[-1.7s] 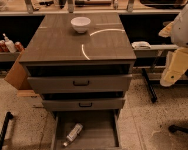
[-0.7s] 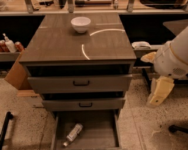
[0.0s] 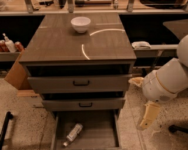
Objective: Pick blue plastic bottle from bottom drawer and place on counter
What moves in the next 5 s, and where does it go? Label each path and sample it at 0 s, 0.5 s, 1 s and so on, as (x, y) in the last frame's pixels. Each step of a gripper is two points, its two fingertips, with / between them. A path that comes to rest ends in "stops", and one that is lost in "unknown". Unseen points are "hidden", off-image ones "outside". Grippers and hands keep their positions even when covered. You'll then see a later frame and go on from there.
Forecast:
robot gripper: (129, 81)/(140, 129) (126, 83)/(138, 129) (119, 88)/(132, 131) (111, 95)/(125, 134) (107, 98)/(121, 135) (103, 101)/(118, 136) (98, 105)/(113, 137) (94, 108)/(109, 138) (91, 110)/(107, 138) (88, 112)/(104, 138) (85, 114)/(101, 138)

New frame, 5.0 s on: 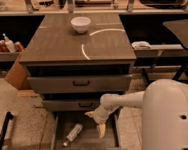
robot gripper: (85, 114)/(101, 138) (81, 114)/(97, 138) (77, 115)/(93, 138) (74, 116)/(90, 139) (73, 117)/(88, 140) (72, 119)/(85, 141) (70, 119)/(83, 142) (70, 120)/(82, 142) (70, 120)/(82, 143) (71, 121)/(82, 144) (70, 122)/(81, 145)

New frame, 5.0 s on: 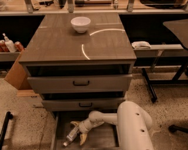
clear plastic bottle with blue and white label: (74, 134) (74, 134) (73, 135) (72, 137) (71, 138) (72, 138) (74, 138) (76, 138) (77, 139) (77, 137) (78, 135)
robot gripper: (70, 122)/(81, 145) (71, 123)/(80, 145) (71, 125)/(79, 143) (71, 127)/(76, 141) (71, 129)/(75, 139) (72, 131)/(76, 140) (74, 131)/(78, 141) (77, 130)/(80, 141) (78, 130)/(82, 141) (79, 128)/(82, 139) (80, 126)/(83, 138)

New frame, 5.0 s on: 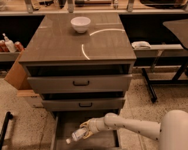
clear plastic bottle with blue and white label: (78, 135) (79, 134) (79, 133) (79, 131) (80, 129) (82, 128) (83, 125) (86, 121) (89, 115) (90, 111) (91, 110)
robot gripper: (80, 126)/(83, 138) (80, 125)/(84, 137) (80, 124)/(84, 136) (81, 123)/(85, 135) (82, 121)/(86, 134) (84, 119)/(87, 133) (85, 117)/(89, 130) (88, 112)/(91, 126) (91, 106)/(94, 121) (93, 102)/(96, 117) (94, 100)/(96, 116)

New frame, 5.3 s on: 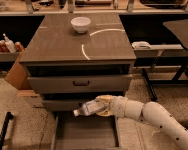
clear plastic bottle with blue and white label: (92, 107) (93, 103) (95, 100) (97, 89) (99, 79) (100, 69) (101, 59) (100, 54) (98, 49) (96, 44) (95, 40)
robot gripper: (95, 98)/(97, 114) (97, 93)/(99, 110) (98, 91)/(100, 108) (101, 79)/(102, 97) (103, 68)/(103, 87) (104, 59)/(104, 77) (106, 49)/(105, 68) (104, 44)/(103, 63) (103, 40)/(102, 58) (101, 36)/(100, 54) (101, 32)/(99, 49)

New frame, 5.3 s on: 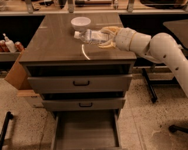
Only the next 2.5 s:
clear plastic bottle with blue and white label: (94, 37) (92, 36) (90, 33) (91, 33) (88, 43) (87, 44)
robot gripper: (100, 30)/(98, 46) (98, 29)/(96, 45) (98, 27)/(94, 41) (99, 23)/(92, 41) (106, 16)/(91, 51) (111, 14)/(95, 51)

